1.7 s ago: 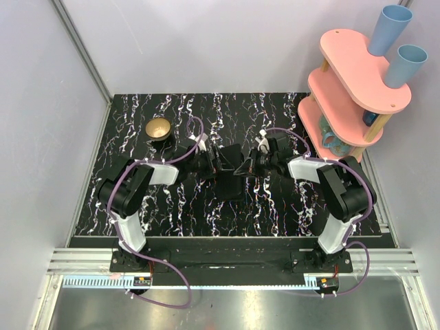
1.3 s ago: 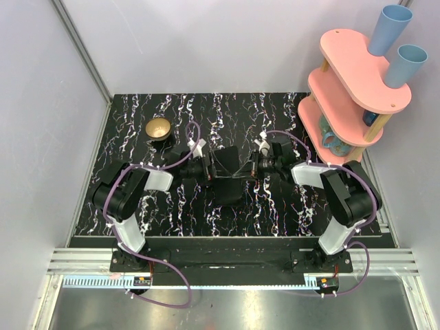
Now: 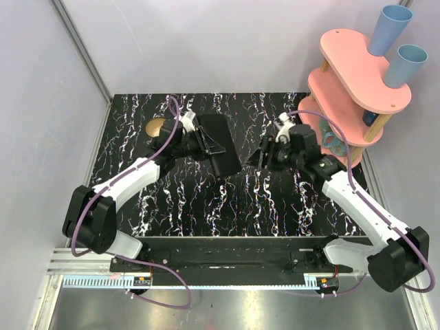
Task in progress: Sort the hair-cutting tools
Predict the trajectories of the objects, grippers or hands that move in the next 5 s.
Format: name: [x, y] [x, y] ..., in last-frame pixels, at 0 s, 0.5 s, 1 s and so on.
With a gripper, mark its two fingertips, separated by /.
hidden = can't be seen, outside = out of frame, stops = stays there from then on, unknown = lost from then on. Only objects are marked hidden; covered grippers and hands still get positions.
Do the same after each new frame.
black zippered case: [219, 145] [216, 146] [216, 146] [218, 146] [218, 144] [216, 143] [219, 144] [218, 147] [219, 153] [220, 171] [219, 193]
left gripper: [225, 151]/[220, 154] [224, 150]/[219, 154] [225, 150]/[219, 154] [226, 150]/[220, 154] [226, 149]/[220, 153] [224, 147]/[219, 152] [226, 150]/[220, 154] [223, 155]/[218, 157] [224, 162]/[219, 164] [224, 183]/[218, 183] [220, 206]/[214, 203]
right gripper: [246, 163]/[255, 168] [230, 178]/[239, 184] [221, 182]/[230, 187] [218, 178]/[226, 181] [219, 177]/[224, 180] [222, 179]/[225, 181] [229, 182]/[231, 184] [235, 183]/[237, 184] [241, 175]/[244, 177] [243, 168]/[245, 170] [240, 165]/[243, 167]

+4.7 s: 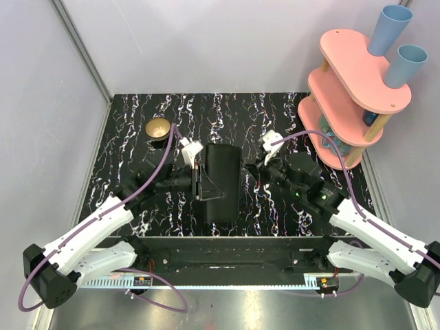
black zippered case: [223, 183] [215, 201] [214, 216] [213, 230] [211, 210] [210, 189] [210, 183] [210, 184] [208, 190] stops
left gripper: [224, 195]/[218, 193] [217, 215]/[211, 212] [213, 229]/[208, 224] [210, 243]/[206, 236] [208, 224]/[203, 218] [208, 202]/[202, 197] [210, 192]/[203, 187] [213, 191]/[207, 187] [212, 197]/[207, 192] stops
right gripper: [243, 165]/[245, 167] [238, 166]/[240, 168] [238, 161]/[241, 164] [239, 157]/[242, 161] [240, 152]/[250, 163] [235, 142]/[245, 150] [223, 136]/[232, 141] [228, 145]/[234, 152] [233, 156]/[236, 163] [235, 158]/[239, 170] [235, 157]/[239, 169]

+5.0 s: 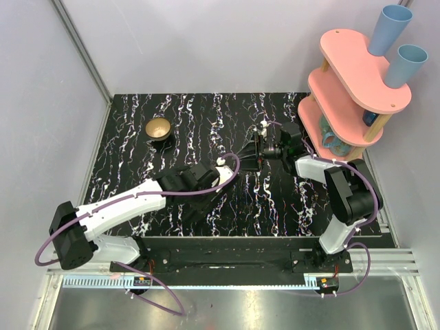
right gripper: [234, 157]/[239, 169] [236, 157]/[241, 172] [237, 157]/[242, 173] [237, 158]/[241, 172] [237, 159]/[240, 171] [238, 164]/[240, 174] [238, 166]/[240, 175] [239, 167]/[240, 177] [238, 169]/[240, 177] [237, 172]/[239, 175] [239, 169]/[240, 171]

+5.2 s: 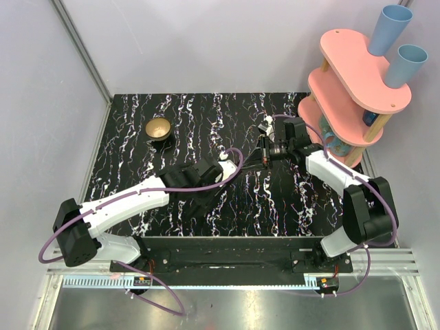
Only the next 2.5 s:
black zippered case: [211, 190] [215, 190] [219, 188] [231, 170] stops
left gripper: [216, 196]/[210, 191] [220, 195]/[214, 190] [223, 193]/[217, 188] [232, 179]/[225, 176] [236, 176]/[230, 169] [213, 168]/[215, 146]
right gripper: [240, 167]/[241, 169] [244, 165]/[245, 168] [244, 160]/[248, 170] [258, 153]/[272, 161] [265, 154]/[280, 163] [274, 151]/[288, 160]

